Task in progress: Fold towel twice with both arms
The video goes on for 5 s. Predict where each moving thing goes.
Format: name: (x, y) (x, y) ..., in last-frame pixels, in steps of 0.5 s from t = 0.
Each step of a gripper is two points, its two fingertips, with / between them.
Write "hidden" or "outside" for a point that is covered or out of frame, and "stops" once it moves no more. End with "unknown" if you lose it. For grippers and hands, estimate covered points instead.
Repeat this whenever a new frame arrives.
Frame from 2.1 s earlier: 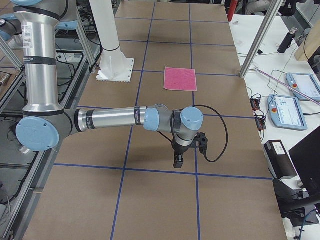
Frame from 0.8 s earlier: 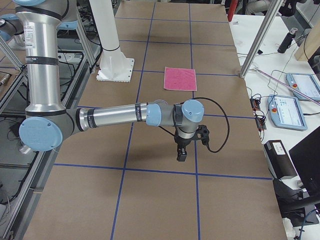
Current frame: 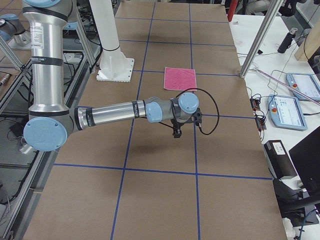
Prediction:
robot's left gripper: outside/(176, 1) (178, 3)/(178, 6) (178, 17)/(180, 19) (176, 28)/(179, 30) (174, 33)/(178, 35) (174, 34)/(177, 36) (174, 34)/(177, 37) (174, 34)/(177, 37) (174, 35)/(177, 37) (173, 35)/(177, 37) (170, 45)/(174, 48)
robot's right gripper: (173, 120)/(174, 135) (174, 100)/(173, 113) (169, 81)/(165, 92) (166, 75)/(161, 85) (166, 79)/(161, 87) (167, 81)/(162, 88) (168, 83)/(163, 89) (167, 85)/(163, 90) (166, 87)/(164, 89) (165, 88)/(165, 88) (165, 86)/(165, 86)

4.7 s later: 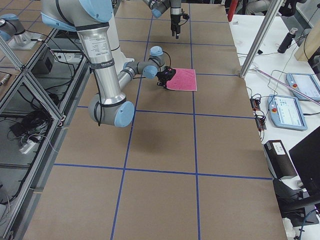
pink and grey towel: (181, 79) (180, 79) (180, 79) (179, 79) (179, 79) (179, 79) (179, 79) (178, 78) (176, 77) (174, 76) (171, 75)
robot's left gripper: (172, 38)/(176, 41) (166, 50)/(170, 54) (164, 61)/(168, 65) (165, 65)/(168, 68) (165, 67)/(167, 69) (164, 67)/(166, 69) (164, 68)/(165, 68) (164, 67)/(164, 67) (162, 63)/(162, 63) (159, 61)/(159, 61) (155, 61)/(155, 61)
robot's right gripper: (166, 87)/(165, 87) (165, 85)/(165, 85) (164, 85)/(164, 85) (164, 85)/(164, 85) (164, 85)/(164, 85) (164, 85)/(164, 85) (164, 85)/(164, 85) (163, 84)/(163, 84) (161, 82)/(161, 82) (159, 78)/(159, 78) (157, 77)/(157, 77)

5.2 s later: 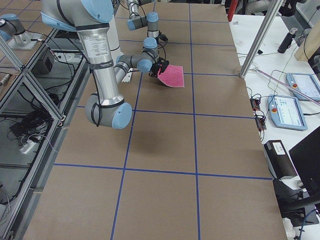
pink and grey towel: (170, 75) (170, 75) (170, 76) (171, 76) (173, 76) (174, 76) stops
robot's left gripper: (154, 61)/(154, 61) (155, 62)/(155, 62) (156, 62)/(156, 62) (157, 61)/(157, 61) (165, 61)/(165, 61) (170, 62)/(170, 62) (174, 62)/(174, 62) (175, 63)/(175, 63) (177, 62)/(178, 62) (178, 58)/(183, 60) (179, 56)/(185, 59)
robot's right gripper: (156, 77)/(156, 77) (156, 76)/(156, 76) (156, 77)/(156, 77) (156, 77)/(156, 77) (166, 79)/(166, 79) (174, 82)/(174, 82) (179, 82)/(179, 82) (180, 82)/(180, 82) (182, 81)/(180, 83) (184, 79)/(180, 83) (179, 80)/(173, 83)

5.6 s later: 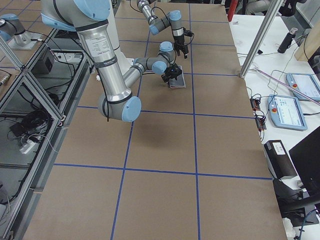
pink and grey towel: (177, 76) (176, 76) (176, 76) (175, 76) (171, 76) (163, 76) (160, 76) (157, 76) stops
robot's left gripper: (179, 56)/(186, 58) (180, 55)/(186, 58) (180, 55)/(186, 58) (180, 55)/(186, 58) (179, 54)/(186, 57) (176, 54)/(183, 56) (172, 56)/(179, 58) (165, 60)/(171, 62) (160, 62)/(165, 65) (159, 64)/(163, 66) (159, 65)/(161, 67)
robot's right gripper: (176, 80)/(168, 84) (175, 82)/(167, 85) (171, 83)/(168, 85) (169, 84)/(169, 84) (163, 80)/(163, 80) (151, 76)/(151, 76) (148, 73)/(145, 74) (162, 72)/(153, 77) (169, 77)/(159, 82) (173, 77)/(163, 83) (176, 77)/(166, 83)

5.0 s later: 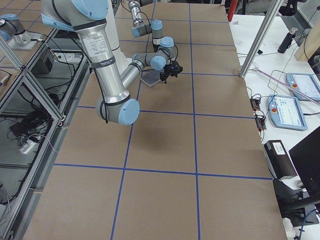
pink and grey towel: (155, 76) (155, 76) (161, 73) (167, 71) (174, 69) (179, 70) (183, 71) stops
robot's left gripper: (159, 65)/(161, 67) (159, 66)/(161, 67) (160, 66)/(160, 66) (171, 61)/(171, 62) (184, 63)/(184, 63) (192, 65)/(193, 65) (192, 62)/(197, 63) (184, 60)/(189, 61) (171, 63)/(175, 65) (167, 64)/(171, 65) (167, 65)/(170, 66)
robot's right gripper: (176, 77)/(166, 83) (176, 78)/(166, 83) (176, 78)/(166, 84) (176, 78)/(166, 84) (176, 78)/(166, 84) (176, 78)/(166, 83) (177, 77)/(167, 82) (178, 74)/(168, 80) (182, 75)/(173, 82) stops

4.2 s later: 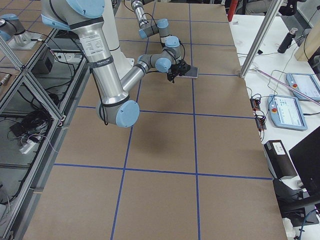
pink and grey towel: (183, 71) (183, 71) (183, 71) (182, 71) (176, 69) (169, 67) (168, 66) (169, 66) (171, 67) (174, 68) (175, 68)
robot's left gripper: (169, 63)/(173, 65) (167, 64)/(171, 66) (167, 65)/(170, 66) (169, 65)/(169, 65) (167, 64)/(167, 64) (157, 62)/(157, 62) (155, 58)/(155, 58) (159, 59)/(159, 59) (170, 63)/(170, 64) (179, 64)/(179, 64) (182, 64)/(182, 64)
robot's right gripper: (183, 75)/(174, 82) (183, 76)/(174, 83) (182, 77)/(173, 84) (182, 80)/(172, 87) (182, 80)/(172, 87) (182, 80)/(172, 87) (182, 80)/(172, 87) (185, 82)/(175, 89) (186, 85)/(176, 92) (186, 88)/(176, 95) (186, 89)/(176, 95)

